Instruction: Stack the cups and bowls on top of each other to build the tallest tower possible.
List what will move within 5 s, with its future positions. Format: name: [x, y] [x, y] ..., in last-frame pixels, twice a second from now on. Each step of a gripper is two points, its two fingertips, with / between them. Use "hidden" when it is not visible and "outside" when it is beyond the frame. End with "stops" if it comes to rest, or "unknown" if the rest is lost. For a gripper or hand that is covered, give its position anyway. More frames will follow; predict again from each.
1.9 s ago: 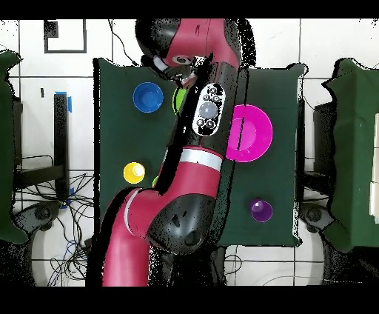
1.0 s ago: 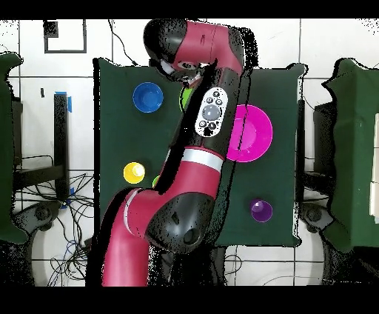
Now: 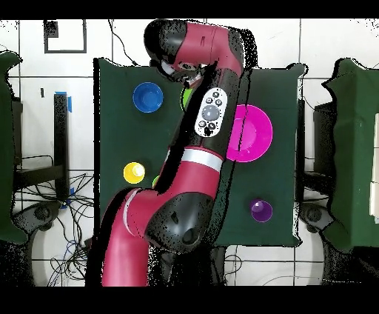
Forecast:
green bowl: [204, 100] [204, 101] [204, 101] [204, 101] [204, 101] [203, 102] [200, 104] [196, 108] [194, 109] stops
gripper: [194, 83]/[194, 83] [194, 85]/[194, 85] [194, 85]/[194, 85] [194, 85]/[194, 85] [194, 86]/[194, 86] [193, 86]/[193, 86] [192, 87]/[192, 87] [186, 90]/[186, 90] [182, 90]/[182, 90] [183, 91]/[183, 91] [184, 95]/[184, 95]

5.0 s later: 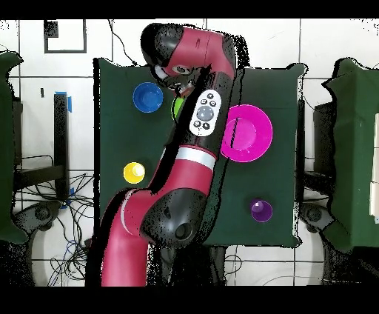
gripper: [184, 94]/[184, 94] [186, 101]/[186, 101] [190, 106]/[190, 106] [190, 108]/[190, 108] [190, 108]/[190, 108] [190, 107]/[190, 107] [191, 104]/[191, 104] [194, 100]/[194, 100] [201, 93]/[201, 93] [203, 89]/[203, 89] [203, 87]/[203, 87]

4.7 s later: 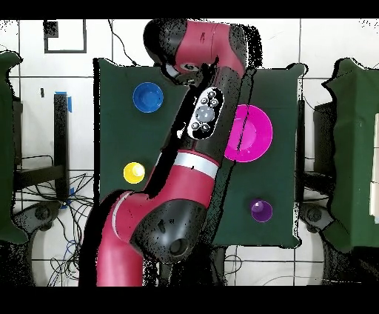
gripper: [203, 89]/[203, 89] [199, 85]/[199, 85] [195, 81]/[195, 81] [194, 81]/[194, 81] [193, 82]/[193, 82] [193, 79]/[193, 79] [193, 79]/[193, 79] [192, 80]/[192, 80] [192, 81]/[192, 81] stops

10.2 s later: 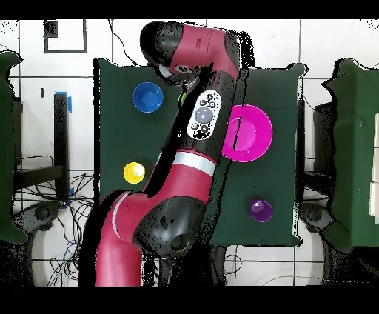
gripper: [193, 88]/[193, 88] [193, 88]/[193, 88] [190, 82]/[196, 92] [190, 82]/[196, 92] [190, 82]/[196, 92] [190, 78]/[197, 88] [191, 72]/[198, 82] [190, 65]/[197, 75] [189, 60]/[196, 71] [204, 62]/[211, 75] [232, 87]/[237, 102]

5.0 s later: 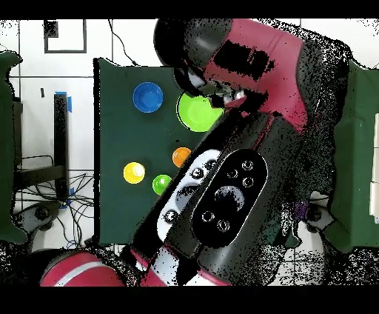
gripper: [232, 88]/[238, 103] [236, 97]/[242, 113] [238, 92]/[245, 107] [241, 93]/[247, 107] [243, 98]/[249, 111] [244, 100]/[251, 113] [241, 96]/[248, 109] [239, 96]/[246, 108] [235, 95]/[243, 108] stops

